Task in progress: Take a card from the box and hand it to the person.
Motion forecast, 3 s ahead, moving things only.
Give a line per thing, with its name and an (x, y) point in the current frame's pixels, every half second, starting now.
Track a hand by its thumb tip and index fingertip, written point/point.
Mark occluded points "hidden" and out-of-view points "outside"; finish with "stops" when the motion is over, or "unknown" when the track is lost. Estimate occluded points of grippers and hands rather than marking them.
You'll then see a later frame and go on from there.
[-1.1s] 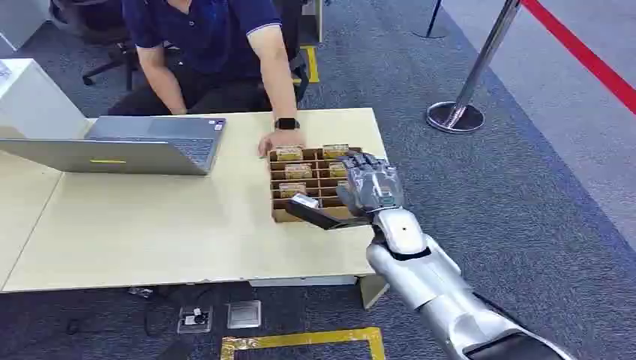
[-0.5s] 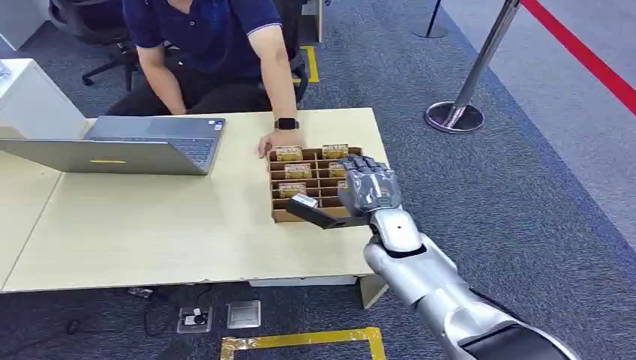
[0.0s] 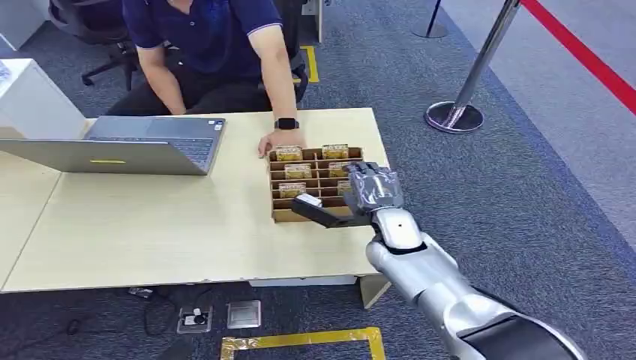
right robot hand: (347, 194)/(348, 166) (351, 195)/(348, 174) (351, 190)/(349, 176) (352, 187)/(350, 175) (340, 153)/(336, 143) (331, 127)/(329, 115) (330, 111)/(331, 98)
human hand with wristwatch on the left: (261, 155)/(277, 154) (261, 155)/(277, 154) (261, 155)/(277, 154) (261, 156)/(276, 153) (268, 136)/(278, 140) (286, 107)/(308, 114) (304, 104)/(331, 99)

